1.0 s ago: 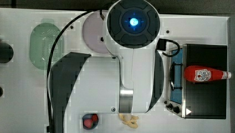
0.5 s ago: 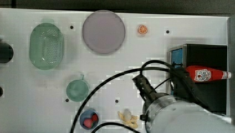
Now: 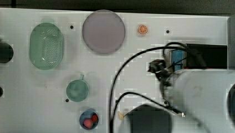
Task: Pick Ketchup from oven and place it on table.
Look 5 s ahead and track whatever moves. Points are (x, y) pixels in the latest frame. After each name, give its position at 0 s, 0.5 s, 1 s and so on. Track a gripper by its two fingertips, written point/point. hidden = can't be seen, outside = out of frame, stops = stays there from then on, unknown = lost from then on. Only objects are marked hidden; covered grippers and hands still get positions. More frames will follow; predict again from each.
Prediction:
red ketchup bottle: (206, 74) (206, 74) (206, 74) (206, 74) hidden (206, 69) hidden hidden (129, 66) hidden hidden
gripper: (169, 95)/(157, 71) (206, 91)/(203, 68) (207, 84)/(208, 64) (204, 82)/(205, 64) (203, 80)/(202, 66) (203, 72)/(199, 54) (122, 59)/(112, 46) (133, 68)/(125, 56) (126, 80)/(120, 71) (128, 76)/(118, 63) (128, 72)/(115, 57)

